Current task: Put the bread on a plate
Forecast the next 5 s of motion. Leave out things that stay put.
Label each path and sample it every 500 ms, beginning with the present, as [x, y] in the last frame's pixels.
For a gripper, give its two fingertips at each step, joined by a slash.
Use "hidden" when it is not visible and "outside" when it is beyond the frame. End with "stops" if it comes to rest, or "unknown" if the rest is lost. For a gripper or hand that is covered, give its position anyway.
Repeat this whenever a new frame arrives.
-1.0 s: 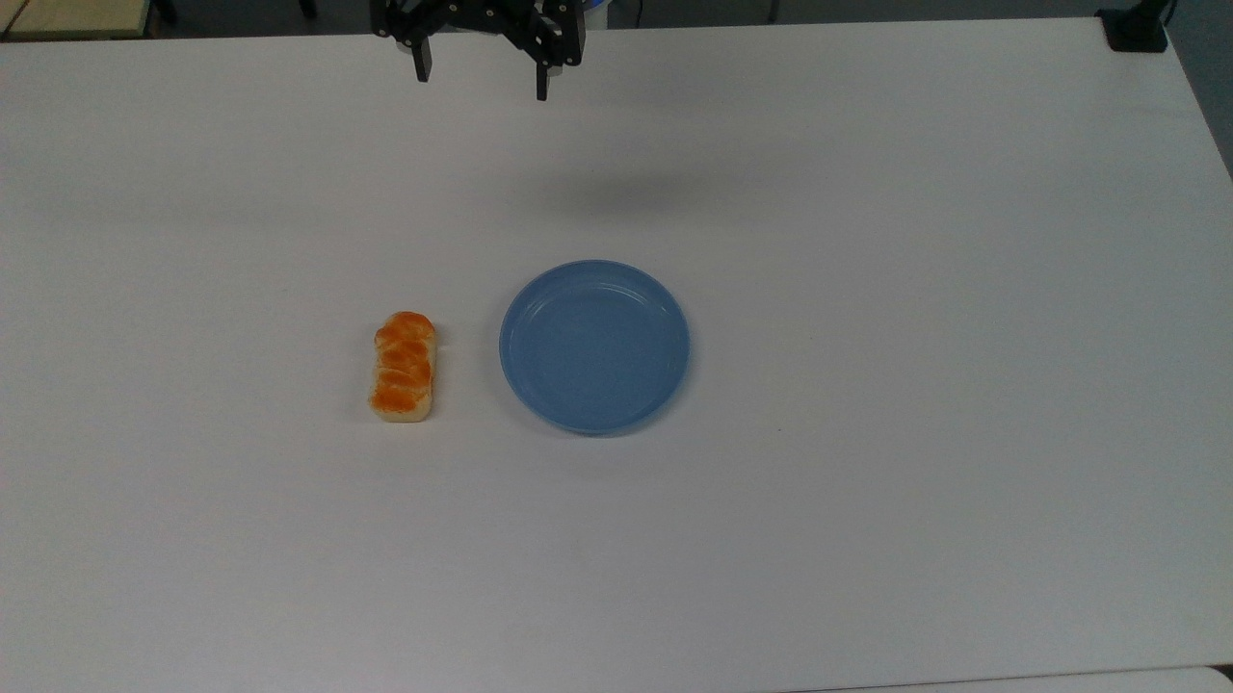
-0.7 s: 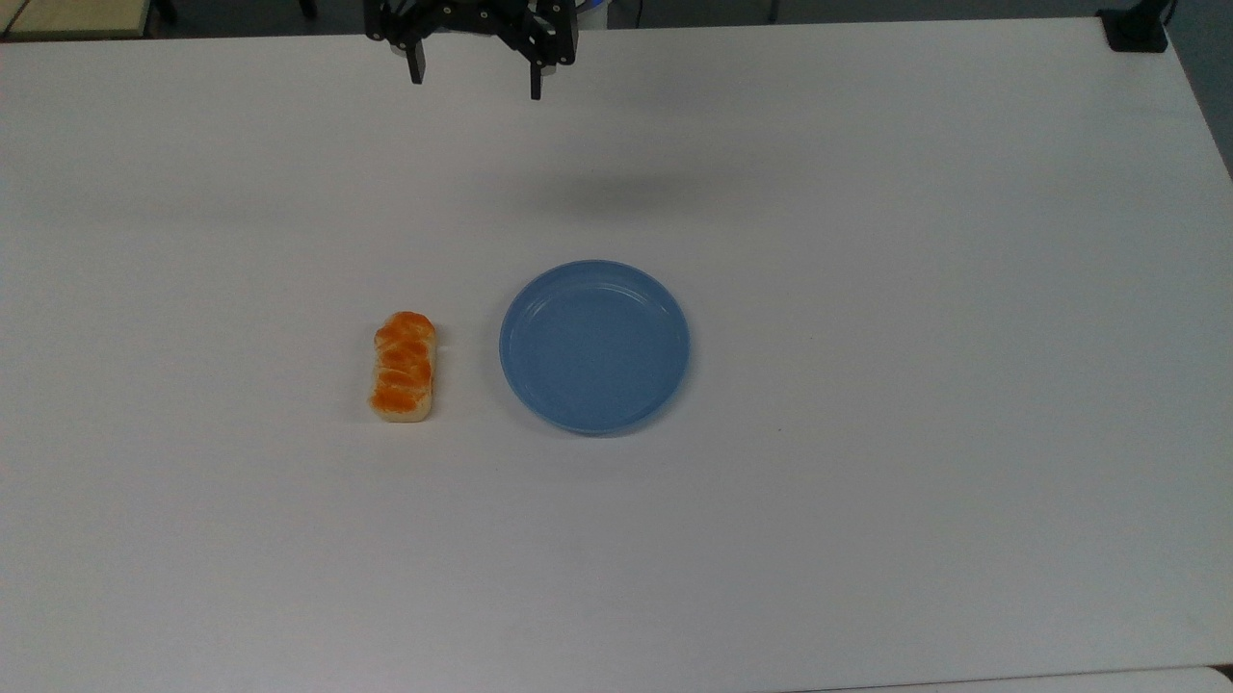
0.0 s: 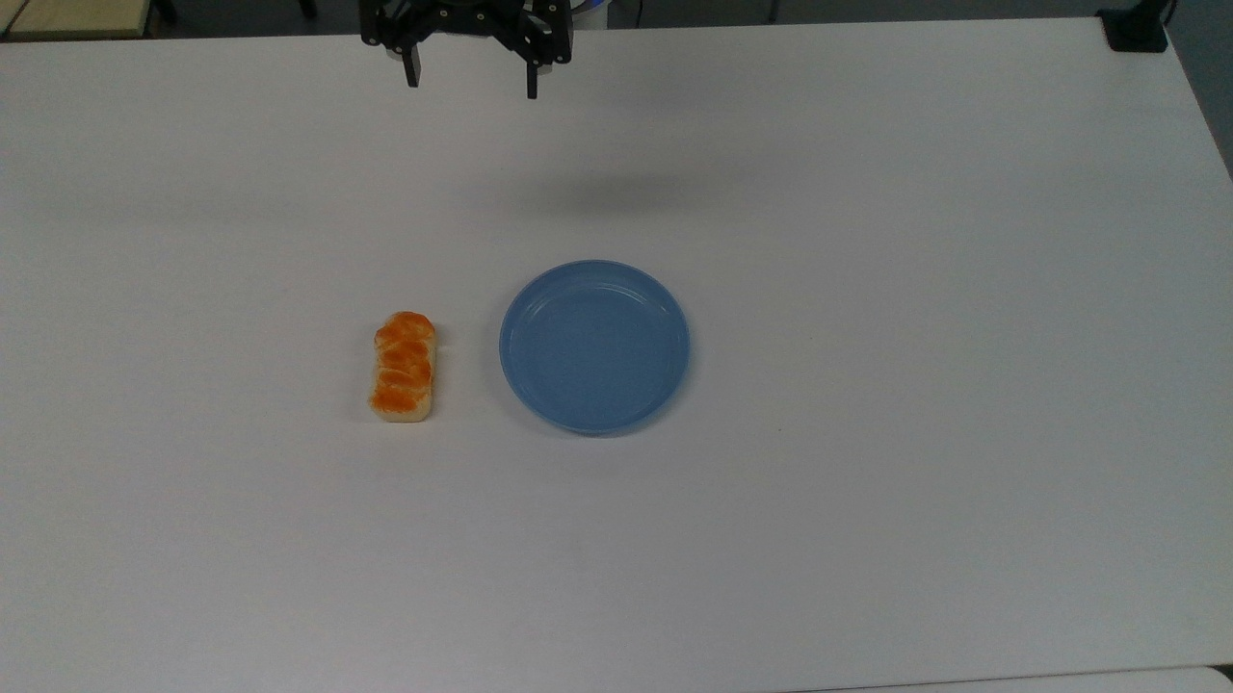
golden bread roll: [405, 366] [405, 366] [405, 366] [405, 366] [405, 366] [405, 366] [403, 366] [440, 348] [522, 334] [575, 350] [588, 358]
gripper: [420, 79]/[526, 90] [387, 94]/[493, 103] [347, 180]/[448, 192] [337, 271]/[432, 280] [356, 339]/[443, 346] [361, 367]/[439, 376] [375, 377]/[431, 383] [389, 358]/[443, 363] [541, 337]/[594, 340] [560, 363]/[613, 367] [550, 358]/[636, 365]

